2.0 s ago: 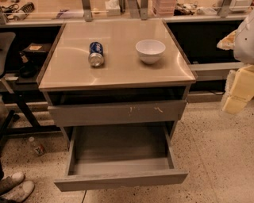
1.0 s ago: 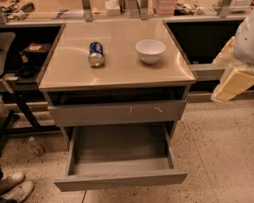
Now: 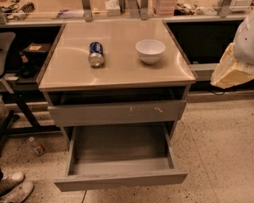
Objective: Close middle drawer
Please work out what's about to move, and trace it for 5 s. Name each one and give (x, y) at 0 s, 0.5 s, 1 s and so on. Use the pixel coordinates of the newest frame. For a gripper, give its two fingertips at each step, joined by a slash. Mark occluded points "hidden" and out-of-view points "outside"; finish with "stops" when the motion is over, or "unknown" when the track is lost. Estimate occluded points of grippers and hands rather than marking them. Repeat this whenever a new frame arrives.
robot gripper: (212, 84)/(212, 80) (215, 97)/(214, 92) (216, 124)/(215, 119) (213, 133)/(212, 128) (209, 142)/(208, 137) (198, 158)/(198, 153) (190, 168)/(190, 164) (187, 172)/(187, 167) (178, 180)/(178, 176) (170, 185)/(170, 182) (167, 189)/(167, 185)

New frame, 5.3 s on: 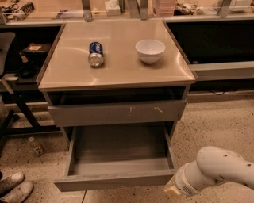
gray wooden drawer: (120, 155) (120, 155) (120, 155) (120, 155) (120, 155) (120, 154) (120, 149) (120, 145) stops
robot gripper: (165, 192)/(165, 188) (159, 190)/(160, 186) (156, 188)/(157, 184) (155, 186)/(156, 183) (154, 185)/(155, 182) (153, 184)/(154, 181) (152, 192)/(159, 173) (150, 199)/(162, 167) (150, 195)/(159, 171) (150, 190)/(156, 174) (150, 184)/(153, 176)

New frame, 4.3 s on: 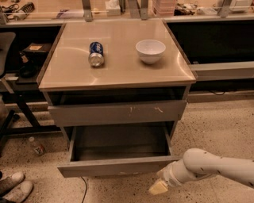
gray wooden drawer: (120, 145) (120, 145) (120, 145) (120, 145) (120, 145) (120, 144) (120, 144) (120, 144) (119, 140) (119, 135) (119, 135)
robot gripper: (150, 192)/(158, 174) (150, 186)/(154, 175) (150, 180)/(150, 177) (148, 177)/(148, 174) (146, 174)/(146, 171) (146, 173)/(146, 170) (145, 172)/(146, 169) (145, 172)/(146, 169) (144, 180)/(150, 162) (143, 186)/(153, 155) (143, 181)/(150, 160)

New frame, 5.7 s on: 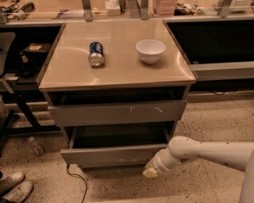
gray wooden drawer: (119, 135) (119, 135) (119, 135) (119, 135) (119, 135) (119, 135) (119, 133) (119, 130) (119, 127) stops
robot gripper: (144, 174)/(146, 167) (144, 170)/(145, 166) (144, 167)/(145, 164) (144, 164)/(145, 161) (144, 162)/(145, 159) (145, 160)/(145, 157) (144, 163)/(147, 153) (143, 169)/(150, 148) (142, 174)/(152, 143) (143, 168)/(150, 148) (144, 161)/(146, 156)

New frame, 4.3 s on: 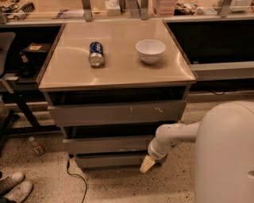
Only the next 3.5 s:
robot gripper: (142, 171)/(151, 145) (144, 163)/(147, 153) (145, 158)/(146, 154) (145, 155)/(146, 152) (145, 152)/(146, 149) stops

